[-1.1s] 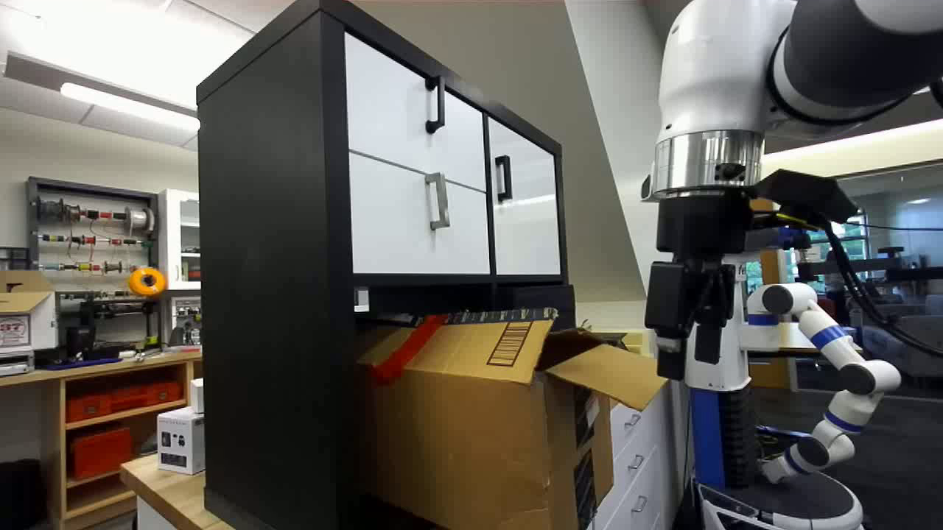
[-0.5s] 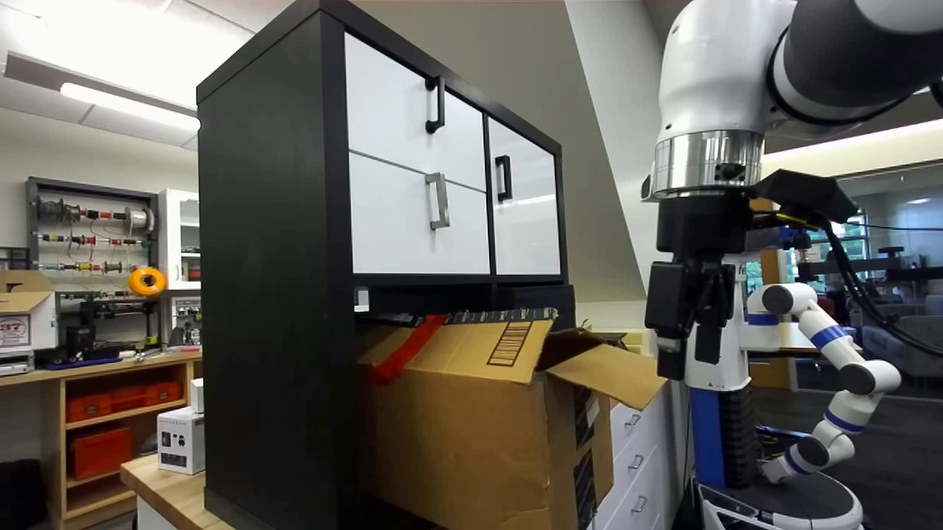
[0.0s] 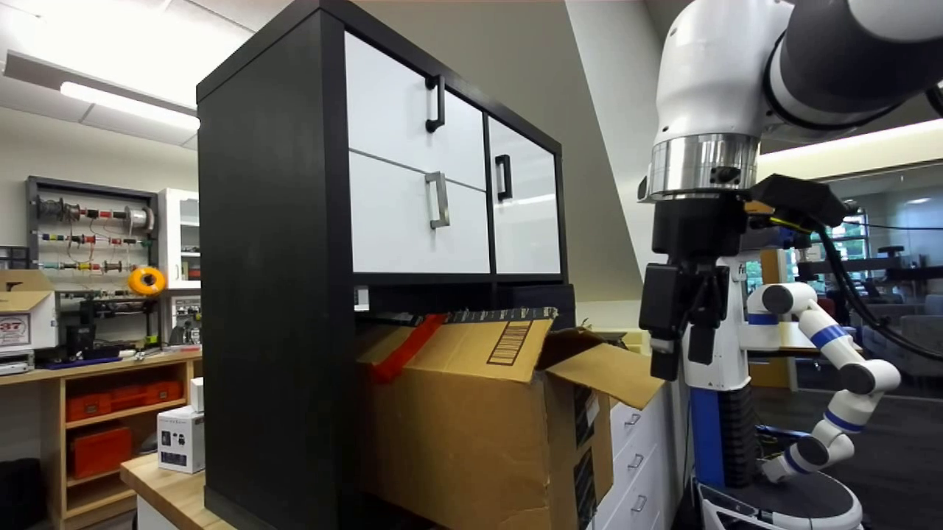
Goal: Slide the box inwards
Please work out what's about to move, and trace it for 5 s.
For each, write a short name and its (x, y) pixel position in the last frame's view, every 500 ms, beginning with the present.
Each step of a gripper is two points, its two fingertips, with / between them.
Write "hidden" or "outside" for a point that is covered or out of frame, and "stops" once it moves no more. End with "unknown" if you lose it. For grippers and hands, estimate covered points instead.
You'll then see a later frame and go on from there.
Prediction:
brown cardboard box: (483, 428) (483, 428) (483, 428) (483, 428) (483, 428) (481, 428) (469, 426) (448, 423) (427, 420) (419, 417) (418, 417)
black robot gripper: (663, 378)/(700, 362) (624, 385)/(663, 372) (619, 397)/(657, 387) (608, 413)/(639, 404) (597, 429)/(621, 422) (583, 429)/(597, 429) (554, 426)/(563, 431) (514, 424)/(523, 428) (477, 420)/(488, 423) (466, 413)/(475, 417) (506, 415)/(520, 409)

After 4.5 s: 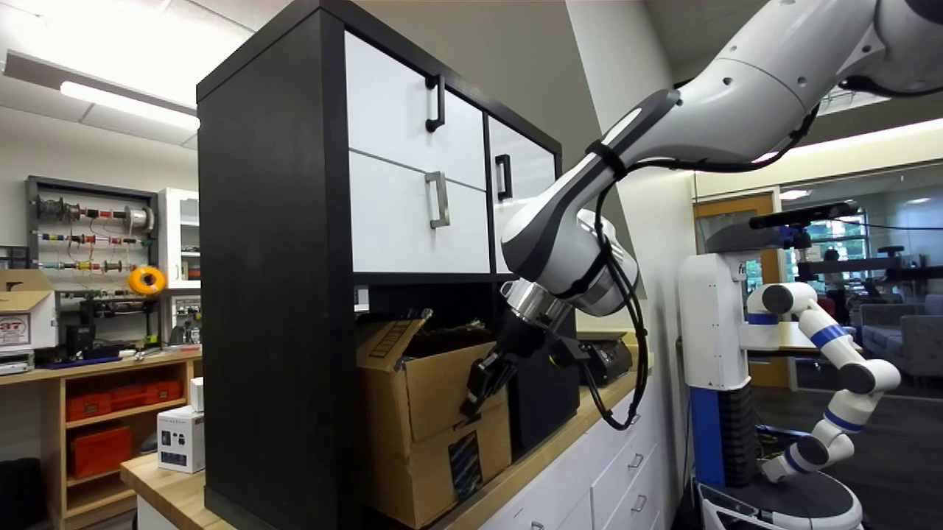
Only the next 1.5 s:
black robot gripper: (466, 412)/(474, 417) (509, 415)/(524, 409) (553, 418)/(573, 401) (594, 421)/(619, 393)

